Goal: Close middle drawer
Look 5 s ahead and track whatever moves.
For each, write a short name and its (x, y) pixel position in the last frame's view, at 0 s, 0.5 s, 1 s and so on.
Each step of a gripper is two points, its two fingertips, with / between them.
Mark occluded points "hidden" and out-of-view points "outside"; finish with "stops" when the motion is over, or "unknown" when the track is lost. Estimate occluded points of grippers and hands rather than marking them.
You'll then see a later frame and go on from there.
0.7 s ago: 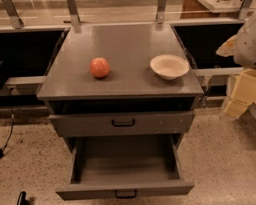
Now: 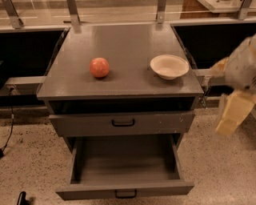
robot gripper: (210, 71)/(220, 133) (207, 91)/(209, 150) (203, 112)/(199, 167) (202, 128)/(191, 183) (196, 134)/(184, 188) (180, 145)/(173, 192) (161, 173)/(160, 197) (160, 184)/(160, 192) (160, 194)/(160, 197) (158, 200)/(159, 203) (153, 202)/(154, 203)

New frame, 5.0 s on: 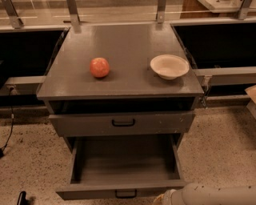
grey drawer with black handle: (125, 168) (125, 165) (125, 163) (125, 160) (125, 157) (125, 157) (125, 157) (124, 155) (124, 154) (124, 152) (124, 147)
robot gripper: (153, 202)/(154, 203) (152, 194)/(153, 203) (150, 187)/(152, 203) (149, 180)/(150, 203) (150, 178)/(146, 203) (147, 180)/(145, 193) (146, 176)/(146, 179) (149, 173)/(149, 176) (150, 171)/(148, 179) (152, 166)/(146, 182) (155, 159)/(146, 182)

